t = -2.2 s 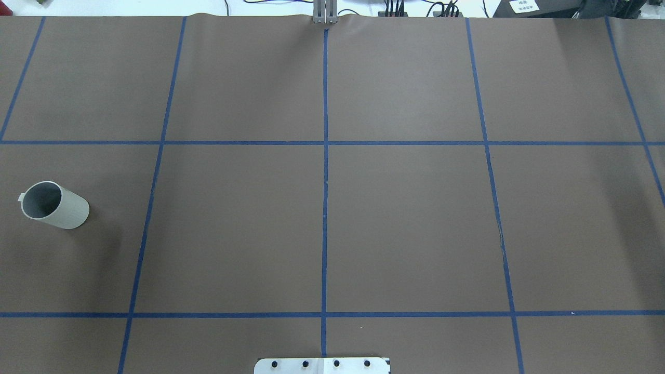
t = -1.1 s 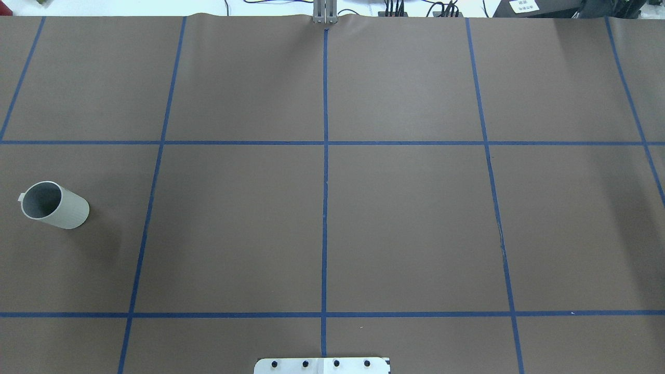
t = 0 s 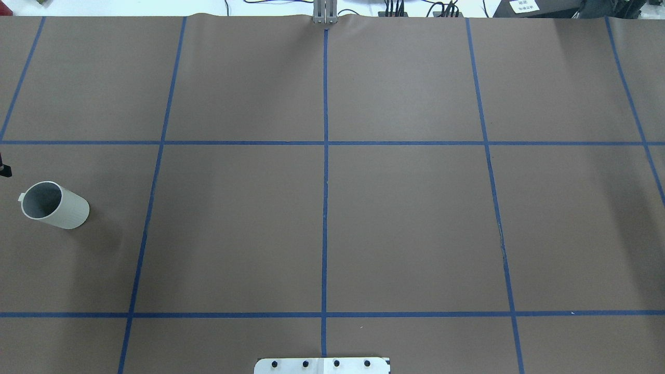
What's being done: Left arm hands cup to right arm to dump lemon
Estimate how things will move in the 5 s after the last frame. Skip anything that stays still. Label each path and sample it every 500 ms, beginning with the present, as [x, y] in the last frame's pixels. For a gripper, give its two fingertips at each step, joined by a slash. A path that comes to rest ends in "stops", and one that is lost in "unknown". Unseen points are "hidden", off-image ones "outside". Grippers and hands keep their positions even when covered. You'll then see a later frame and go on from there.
white mug: [55, 206] [55, 206] [55, 206] [55, 206] [56, 207] [56, 207] [75, 161] [103, 108] [157, 58] [200, 42] [231, 50]
robot's left gripper: outside/[9, 172] outside/[27, 194] outside/[35, 196] [4, 215]/[44, 202] [23, 215]/[39, 210] [29, 211]/[31, 211] [36, 172]/[37, 172] [73, 111]/[75, 110] [128, 56]/[130, 55] [177, 36]/[179, 35] [207, 48]/[209, 47]
robot's right gripper: outside outside outside outside outside outside outside [660, 79]/outside [538, 67]/[570, 51] [444, 76]/[475, 55] [376, 103]/[406, 75]

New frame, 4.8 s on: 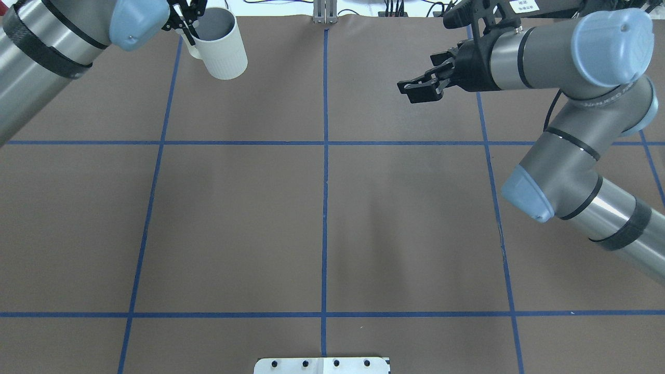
white mug: [218, 44] [252, 60] [279, 74] [299, 93] [319, 113] [330, 123] [335, 124] [336, 123] [338, 122] [341, 121] [345, 120]
robot's left gripper: [195, 43]/[197, 42] [230, 59]/[231, 58] [255, 73]/[256, 72] [275, 91]/[276, 90] [296, 112]/[297, 111] [307, 122]/[308, 121] [313, 127]/[315, 126] [314, 127]/[316, 126] [316, 127]/[318, 126] [312, 129]/[330, 120] [289, 122]/[336, 98]
robot's right gripper: [400, 88]/[430, 63] [340, 135]/[371, 106] [327, 148]/[358, 119] [323, 147]/[355, 118] [323, 148]/[355, 118] stops

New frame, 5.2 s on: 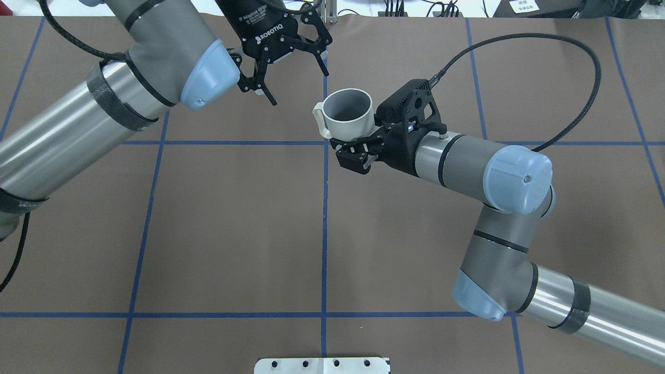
white mug: [347, 119] [454, 91] [561, 64] [643, 67] hidden hidden hidden hidden hidden hidden hidden
robot's left gripper: [279, 103]/[325, 77] [264, 83]/[310, 55] [261, 81]/[307, 53] [255, 72]/[300, 44] [244, 63]/[288, 35] [242, 60]/[287, 32] [239, 54]/[283, 25] [235, 49]/[280, 20] stops
robot's right gripper: [333, 141]/[363, 118] [396, 107]/[428, 89] [533, 82]/[571, 69] [626, 79]/outside outside outside outside outside outside outside outside

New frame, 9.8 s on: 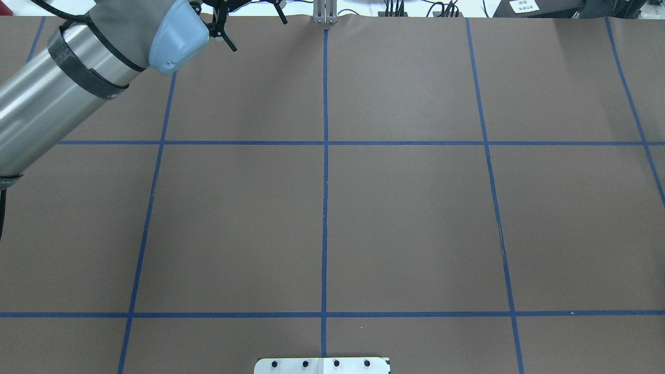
white mug: hidden hidden hidden hidden hidden hidden [630, 23] [554, 25] [474, 47] [408, 74] [374, 89]
robot's left gripper: [237, 47]/[282, 22] [237, 48]/[282, 24] [240, 55]/[285, 32] [239, 56]/[284, 34] [234, 61]/[278, 39] [231, 60]/[275, 39] [229, 59]/[273, 39] [227, 60]/[270, 41] [233, 60]/[277, 42] [245, 63]/[287, 45] [263, 77]/[306, 59]
robot's right gripper: outside outside outside outside outside outside [612, 32]/[643, 25] [533, 39]/[566, 26] [454, 68]/[487, 50] [393, 95]/[424, 74] [364, 111]/[394, 89]

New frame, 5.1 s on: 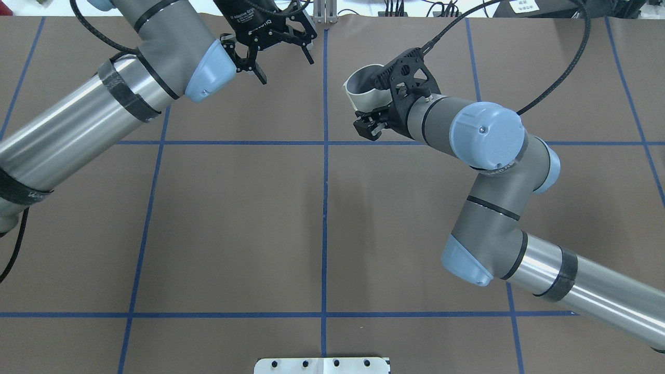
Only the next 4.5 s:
white mug: [369, 91] [363, 97] [359, 103] [359, 103] [359, 103] [359, 103] [359, 105] [359, 107] [356, 99] [352, 86]
robot's left gripper: [268, 80]/[310, 62] [292, 101]/[334, 82] [302, 103]/[339, 86] [315, 101]/[347, 87] [325, 105]/[345, 97] [330, 110]/[347, 102] [333, 110]/[345, 105] [338, 108]/[340, 108] [337, 103]/[338, 103] [330, 89]/[331, 89]
robot's right gripper: [360, 114]/[390, 92] [349, 125]/[380, 102] [349, 125]/[379, 102] stops

